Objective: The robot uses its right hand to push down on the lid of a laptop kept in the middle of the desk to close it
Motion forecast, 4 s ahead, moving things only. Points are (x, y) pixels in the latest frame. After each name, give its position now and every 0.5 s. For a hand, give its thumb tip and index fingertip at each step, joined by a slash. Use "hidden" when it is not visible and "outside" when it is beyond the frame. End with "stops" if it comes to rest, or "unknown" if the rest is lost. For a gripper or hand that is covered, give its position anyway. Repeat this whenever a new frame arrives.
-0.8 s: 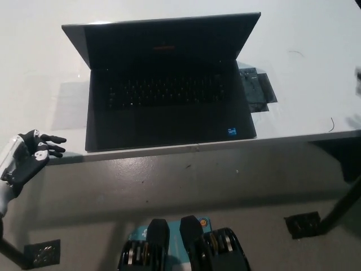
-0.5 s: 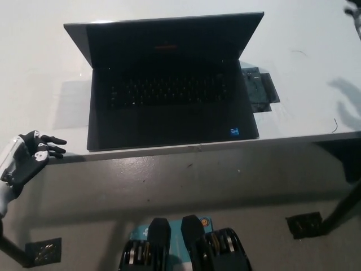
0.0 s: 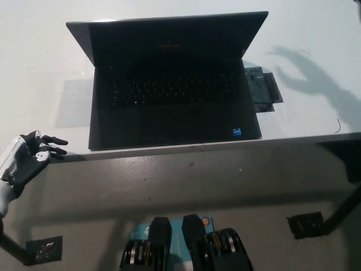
grey laptop: (166, 80) (166, 80) (166, 80) (168, 85) (169, 100) (170, 103) stops
left robot hand: (38, 133)/(68, 143) (39, 131)/(68, 141) (39, 129)/(69, 139) (40, 126)/(69, 136) (39, 122)/(68, 134) (37, 118)/(67, 131) (37, 117)/(68, 127) (37, 119)/(67, 131) (35, 120)/(65, 131)
right robot hand: outside outside outside outside (239, 38)/(219, 28) (238, 85)/(221, 76) (242, 99)/(226, 90) (256, 78)/(236, 69) (341, 80)/(320, 66)

